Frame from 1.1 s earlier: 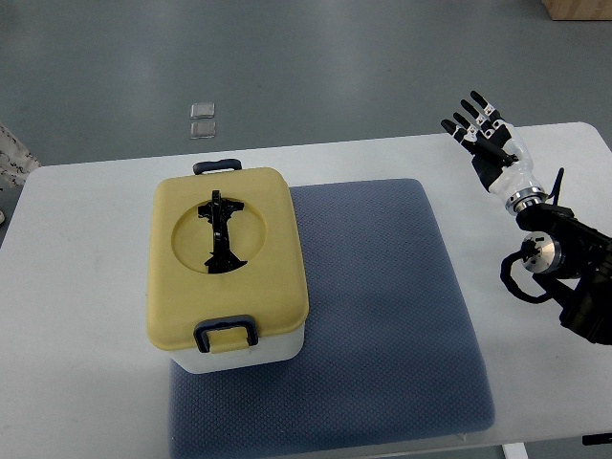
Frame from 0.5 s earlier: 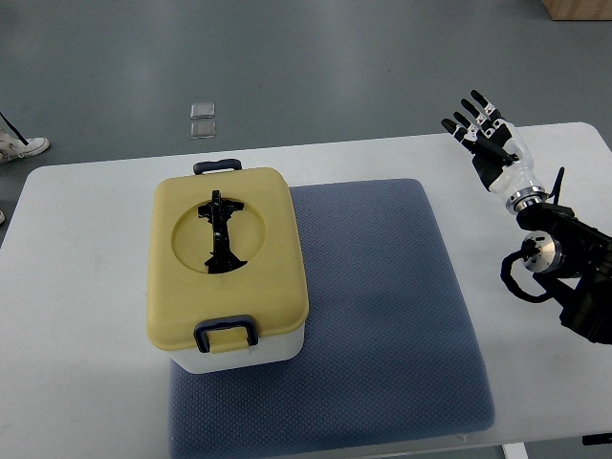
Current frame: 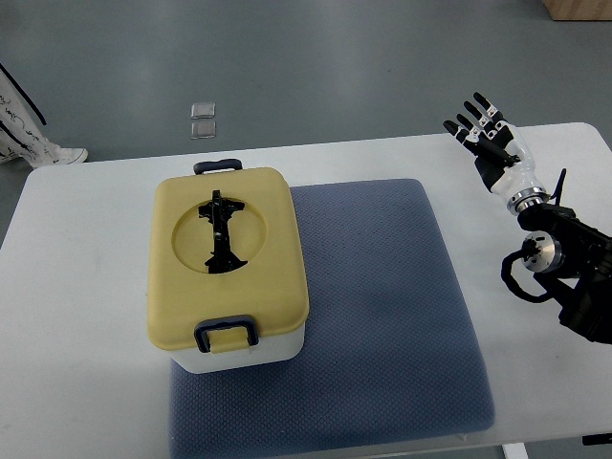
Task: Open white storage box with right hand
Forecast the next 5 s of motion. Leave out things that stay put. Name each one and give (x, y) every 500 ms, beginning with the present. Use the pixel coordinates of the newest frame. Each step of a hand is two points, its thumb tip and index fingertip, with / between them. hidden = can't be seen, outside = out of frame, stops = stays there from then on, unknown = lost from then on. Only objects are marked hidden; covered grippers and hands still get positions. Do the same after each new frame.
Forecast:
yellow box lid with black handle: (227, 256) (227, 256) (227, 256) (227, 256) (227, 256) (227, 256) (227, 256) (227, 256) (225, 256) (209, 243) (277, 159)
white and black robot hand: (516, 160)/(445, 124) (518, 149)/(445, 115) (374, 115)/(333, 52) (274, 146)/(212, 82) (263, 223)/(162, 194) (256, 237)/(174, 230) (243, 235)/(187, 236) (232, 233)/(196, 241) (234, 230)/(207, 243) (216, 211)/(185, 224) (294, 126)/(264, 130)

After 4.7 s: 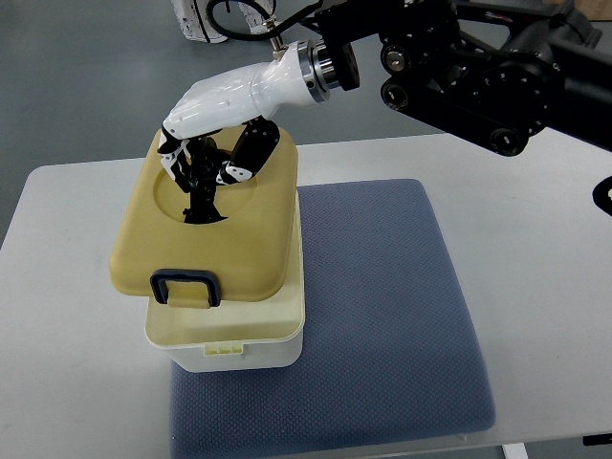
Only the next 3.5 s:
yellow box lid with black handle: (207, 211) (321, 126) (355, 171) (382, 212) (378, 238) (373, 249) stops
white and black robot hand: (219, 179)/(187, 189) (341, 94)/(311, 93) (373, 144)/(347, 141) (397, 190)/(373, 185) (390, 217)/(363, 212) (379, 242)/(328, 206) (360, 197)/(328, 127) (393, 99)/(408, 76)

